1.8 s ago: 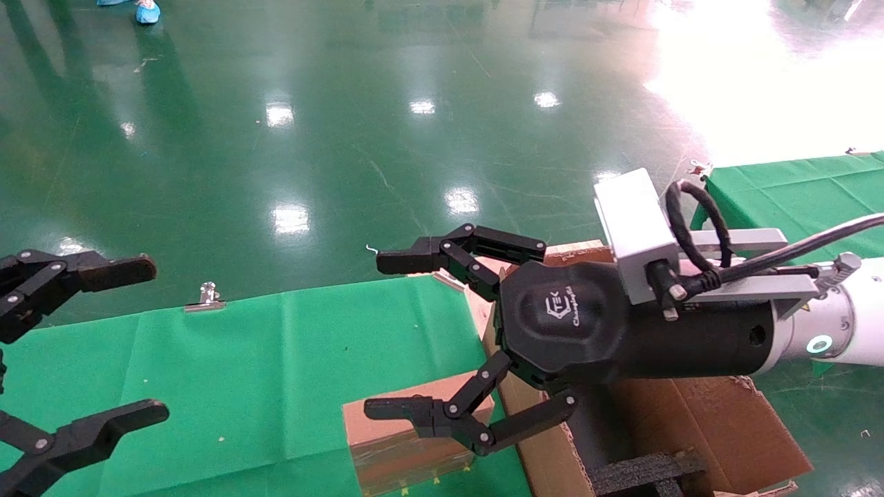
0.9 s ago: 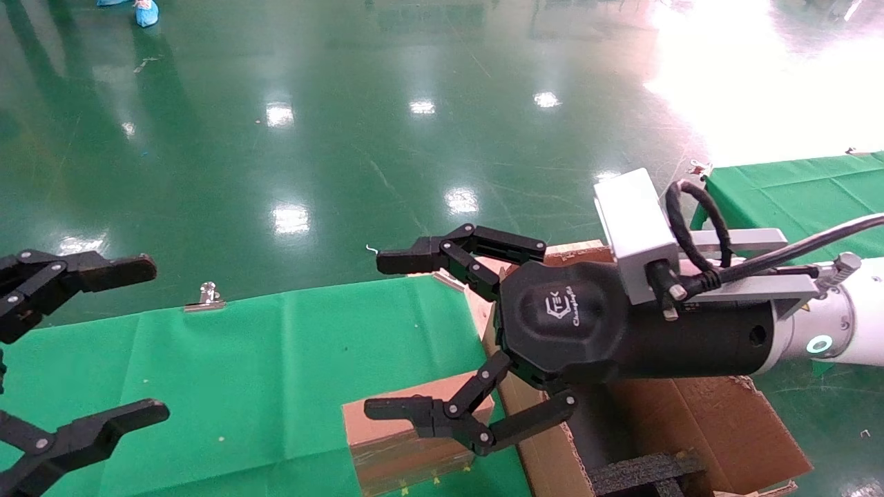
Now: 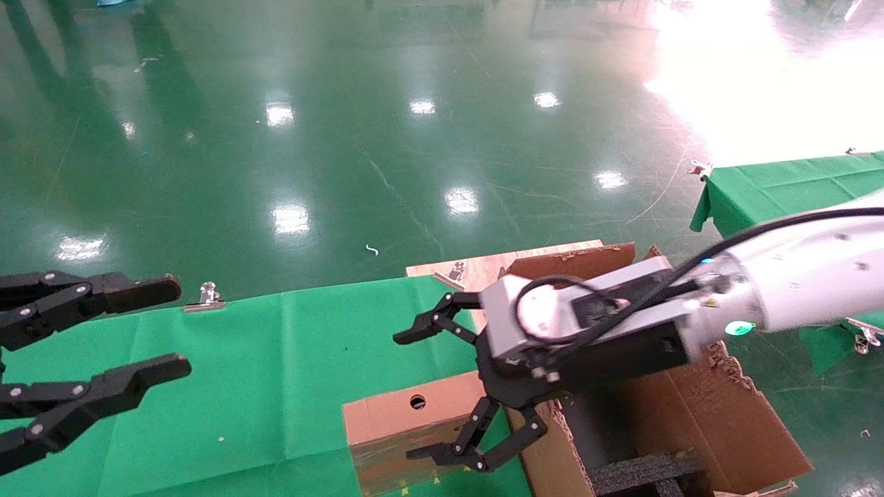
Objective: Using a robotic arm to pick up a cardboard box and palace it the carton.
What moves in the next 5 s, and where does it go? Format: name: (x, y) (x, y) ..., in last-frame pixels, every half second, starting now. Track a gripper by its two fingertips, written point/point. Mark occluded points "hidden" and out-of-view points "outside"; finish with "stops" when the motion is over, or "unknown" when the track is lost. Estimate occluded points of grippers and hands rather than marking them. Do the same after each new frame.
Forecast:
small cardboard box: (420, 435) (420, 435) (420, 435) (420, 435) (420, 435) (418, 436) (416, 387) (415, 304) (446, 245) (524, 223) (635, 250)
robot's left gripper: (80, 389)/(70, 310) (88, 360)/(84, 331) (88, 348)/(87, 341) (88, 348)/(87, 341) (88, 358)/(84, 332) (80, 388)/(70, 310) (63, 416)/(51, 296) (57, 424)/(45, 292) stops
robot's right gripper: (408, 451)/(395, 361) (431, 460)/(406, 386) (445, 451)/(415, 389) (444, 445)/(413, 386) (442, 443)/(413, 389) (434, 437)/(415, 400) (427, 423)/(417, 402) (423, 328)/(413, 307) (435, 241)/(426, 219) (518, 219)/(512, 197) (642, 240)/(638, 219)

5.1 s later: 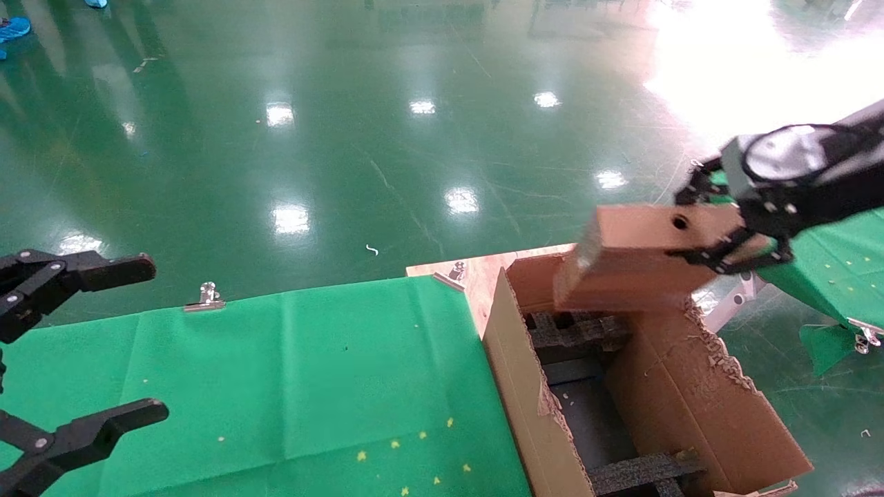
small cardboard box: (659, 258) (666, 293) (663, 294) (688, 302) (718, 331) (716, 330) (710, 346) (711, 351) (707, 358) (695, 363) (680, 371)
robot's right gripper: (659, 252)/(655, 231) (679, 286)/(675, 265) (679, 283)/(678, 264) (696, 287)/(704, 274) (716, 307)/(729, 298) (718, 308)/(732, 299) (714, 320)/(731, 317) (713, 329)/(730, 326) (711, 337)/(727, 334) (697, 344)/(712, 341) (681, 354)/(695, 351)

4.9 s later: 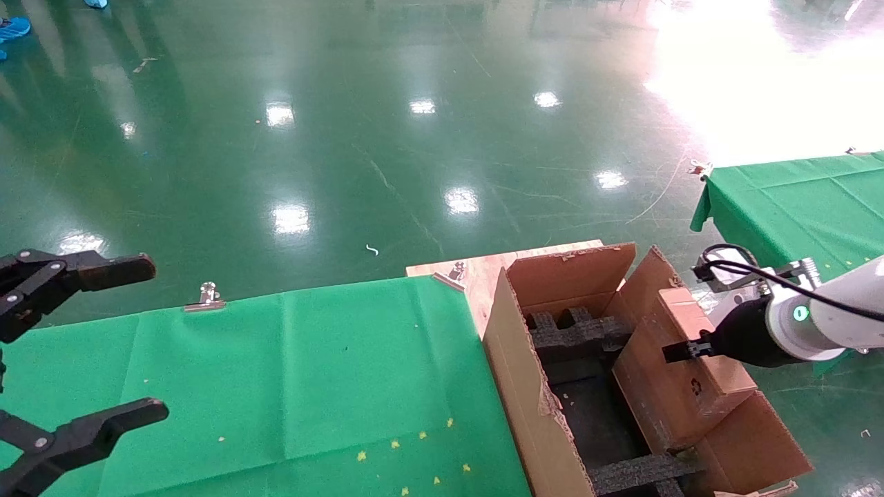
small cardboard box: (682, 369) (670, 378) (667, 387) (665, 396) (663, 398) (650, 401) (633, 405) stops
robot's right gripper: (683, 352)/(697, 349) (672, 363)/(685, 360) (673, 383)/(686, 380) (667, 398)/(679, 395) (663, 400)/(676, 397) (661, 397)/(686, 390) (631, 349)/(672, 339) (553, 248)/(599, 235) (505, 222)/(551, 208) (459, 262)/(501, 238) (401, 313)/(435, 273)

